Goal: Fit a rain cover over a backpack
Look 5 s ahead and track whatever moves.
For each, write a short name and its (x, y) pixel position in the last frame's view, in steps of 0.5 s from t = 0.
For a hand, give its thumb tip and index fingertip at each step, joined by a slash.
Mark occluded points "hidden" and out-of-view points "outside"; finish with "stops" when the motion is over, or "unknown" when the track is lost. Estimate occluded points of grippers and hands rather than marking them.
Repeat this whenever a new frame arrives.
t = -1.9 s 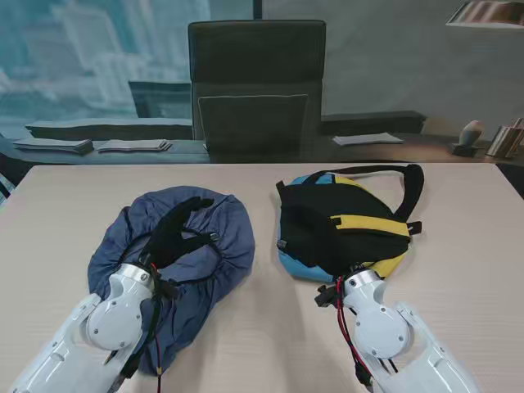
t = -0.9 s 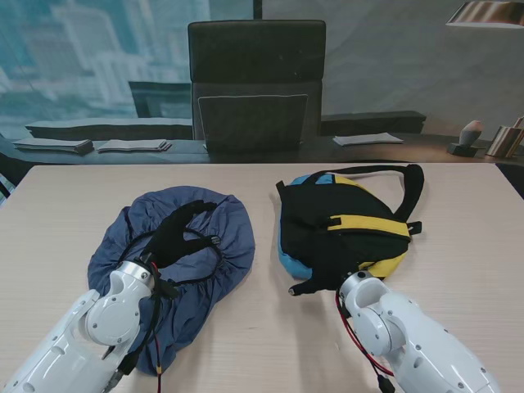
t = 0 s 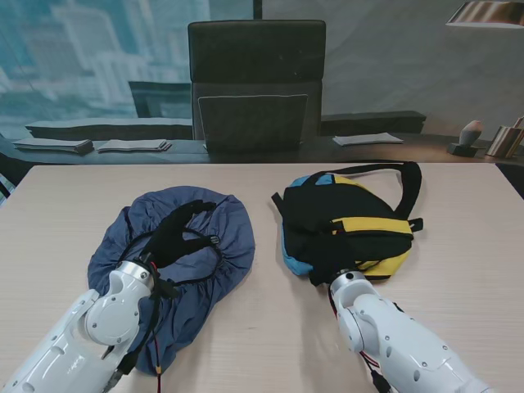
blue, yellow and black backpack: (346, 227) (347, 223) (340, 227) (332, 232) (324, 229) (318, 227) (314, 224) (318, 207) (324, 194) (326, 192) (302, 201)
navy blue rain cover: (170, 266) (170, 266) (170, 266) (170, 266) (170, 266) (170, 266) (170, 266) (178, 267) (197, 272) (223, 281) (231, 288)
left robot hand: (216, 240)/(214, 205) (219, 244)/(216, 209) (250, 252)/(252, 206) (274, 250)/(279, 208) (267, 230)/(271, 202) (263, 222)/(265, 200) (264, 233)/(258, 202) (228, 262)/(230, 234) (239, 282)/(241, 268) (239, 270)/(246, 260) (205, 287)/(211, 276)
right robot hand: (314, 274)/(309, 232) (318, 260)/(321, 227) (313, 249)/(319, 219) (305, 246)/(313, 216) (306, 257)/(310, 207) (307, 254)/(308, 207) (309, 233)/(315, 205) (332, 211)/(344, 183) (348, 197)/(368, 170) (353, 196)/(376, 169) (332, 205)/(364, 178)

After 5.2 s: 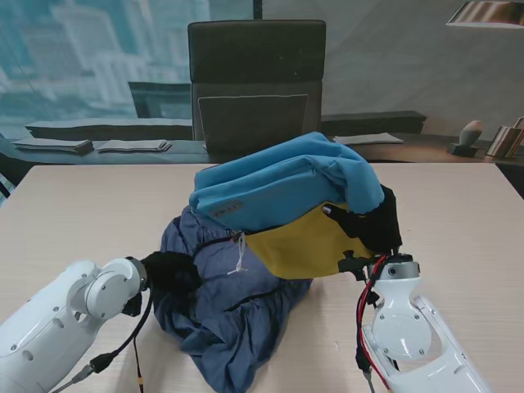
blue, yellow and black backpack: (293, 205) (286, 201) (281, 194) (277, 192) (270, 197) (252, 227) (242, 243) (254, 244) (257, 250) stops
navy blue rain cover: (233, 291) (238, 295) (235, 295) (235, 294) (233, 293) (229, 291) (225, 285) (235, 278) (236, 277) (242, 275) (239, 267)
left robot hand: (193, 293)/(199, 282) (195, 292)/(205, 284) (183, 281)/(201, 273) (184, 281)/(199, 268) (189, 282)/(198, 264) (189, 277)/(197, 256) (177, 277)/(185, 252) (179, 279)/(187, 264) (175, 264)/(182, 244) (187, 243)/(213, 219) (201, 227)/(208, 210)
right robot hand: (325, 209)/(360, 182) (320, 205)/(358, 177) (319, 199)/(360, 171) (318, 197)/(360, 170) (311, 200)/(351, 174) (282, 221)/(308, 193) (270, 236)/(286, 206) (278, 237)/(281, 210) (281, 242)/(278, 215) (279, 248)/(277, 213) (266, 272)/(229, 217)

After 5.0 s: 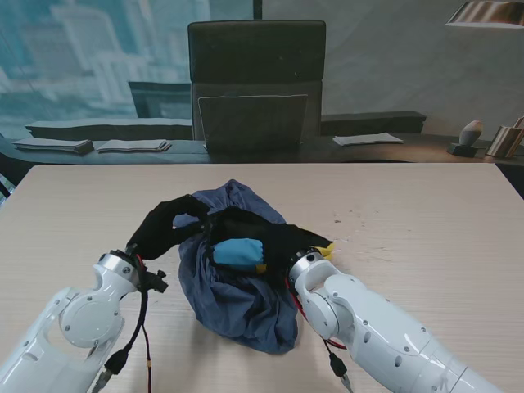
blue, yellow and black backpack: (260, 250) (255, 252) (256, 253) (255, 253) (243, 254) (229, 255) (218, 260) (208, 264) (202, 260) (197, 258) (196, 256)
navy blue rain cover: (239, 267) (233, 269) (233, 269) (234, 268) (232, 255) (229, 242) (225, 240) (219, 236) (214, 235) (211, 233) (209, 230)
left robot hand: (201, 227)/(208, 210) (204, 233)/(209, 221) (210, 224)/(219, 211) (219, 287)/(219, 242) (197, 281)/(201, 243) (174, 273)/(181, 244) (165, 277)/(178, 232) (180, 285)/(188, 243) (200, 294)/(208, 245) (223, 305)/(232, 265) (224, 297)/(230, 276)
right robot hand: (266, 272)/(229, 217) (258, 282)/(230, 218) (251, 278)/(226, 225) (250, 278)/(227, 225) (266, 278)/(251, 224) (282, 278)/(277, 223) (282, 292)/(274, 240) (262, 286)/(255, 239) (254, 279)/(247, 234) (249, 275)/(242, 232) (246, 275)/(239, 230)

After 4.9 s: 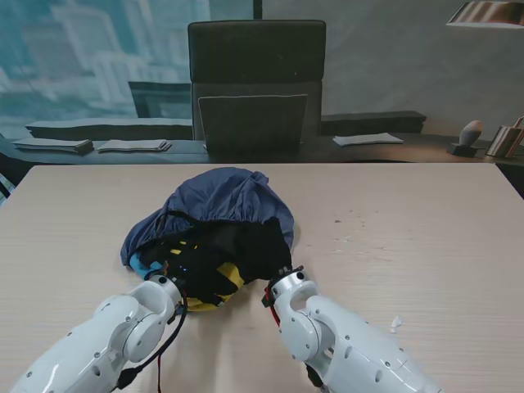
blue, yellow and black backpack: (196, 258) (196, 250) (196, 244) (195, 232) (198, 231) (200, 230) (201, 231) (202, 232) (203, 234) (208, 237) (218, 241)
navy blue rain cover: (210, 231) (207, 231) (205, 237) (208, 234) (209, 234) (211, 232) (212, 233) (213, 235) (215, 236) (222, 236) (233, 234)
left robot hand: (221, 302)/(235, 287) (220, 280)/(211, 246) (191, 263)/(197, 226) (190, 247)/(200, 210) (194, 246)/(203, 208) (197, 246)/(206, 208) (199, 245)/(210, 208) (202, 245)/(213, 207) (203, 245)/(214, 207) (207, 249)/(218, 214) (211, 255)/(221, 226)
right robot hand: (246, 277)/(237, 233) (256, 265)/(250, 224) (277, 253)/(266, 229) (275, 258)/(268, 239) (265, 270)/(253, 242) (259, 266)/(252, 233) (260, 267)/(253, 234) (262, 268)/(254, 235) (271, 272)/(260, 238) (281, 274)/(267, 244) (286, 274)/(271, 247)

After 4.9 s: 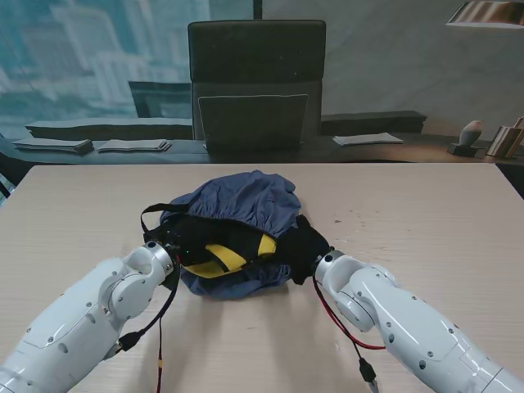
blue, yellow and black backpack: (217, 242) (223, 237) (237, 233) (237, 238) (236, 238) (236, 236) (237, 236) (239, 233) (243, 227) stops
navy blue rain cover: (232, 234) (238, 233) (260, 231) (259, 236) (259, 237) (257, 238) (253, 240) (255, 241) (262, 238) (265, 238) (265, 242)
left robot hand: (211, 256)/(221, 227) (211, 250)/(221, 223) (225, 247)/(237, 218) (222, 253)/(234, 222) (220, 251)/(231, 220) (222, 247)/(235, 219) (218, 250)/(234, 224) (205, 268)/(218, 247) (195, 287)/(203, 273) (199, 287)/(211, 267) (204, 286)/(211, 265)
right robot hand: (288, 274)/(273, 248) (278, 273)/(263, 240) (259, 260)/(250, 224) (253, 274)/(250, 230) (247, 277)/(244, 231) (246, 262)/(239, 225) (240, 248)/(241, 219) (240, 239)/(248, 214) (247, 233)/(257, 210) (247, 231)/(261, 210) (244, 237)/(258, 214)

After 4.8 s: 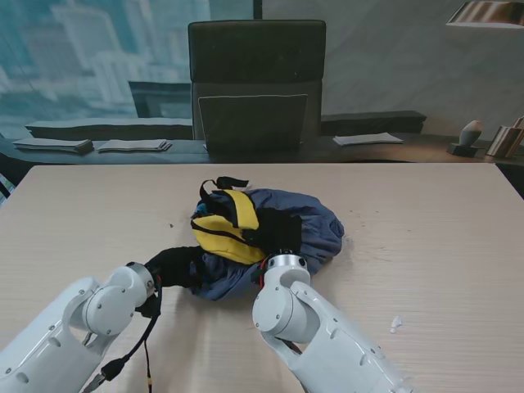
blue, yellow and black backpack: (244, 229) (243, 233) (244, 239) (245, 248) (241, 254) (243, 256) (250, 257) (249, 257) (251, 259) (254, 249) (255, 241)
navy blue rain cover: (265, 241) (265, 244) (261, 249) (252, 258) (246, 260) (249, 258) (257, 256) (258, 257) (259, 258) (260, 250) (257, 243)
left robot hand: (202, 284)/(209, 264) (207, 289)/(215, 268) (200, 296)/(206, 271) (172, 303)/(175, 275) (153, 285)/(158, 261) (167, 263)/(173, 240) (196, 248)/(201, 225) (194, 252)/(200, 229) (192, 252)/(201, 227) (180, 247)/(188, 226) (174, 234)/(181, 216)
right robot hand: (245, 235)/(259, 213) (244, 239)/(257, 216) (247, 247)/(255, 221) (262, 260)/(256, 230) (273, 269)/(261, 237) (274, 277)/(262, 243) (270, 287)/(259, 250) (282, 275)/(274, 240) (300, 285)/(286, 247) (306, 271)/(293, 234) (295, 230)/(289, 207)

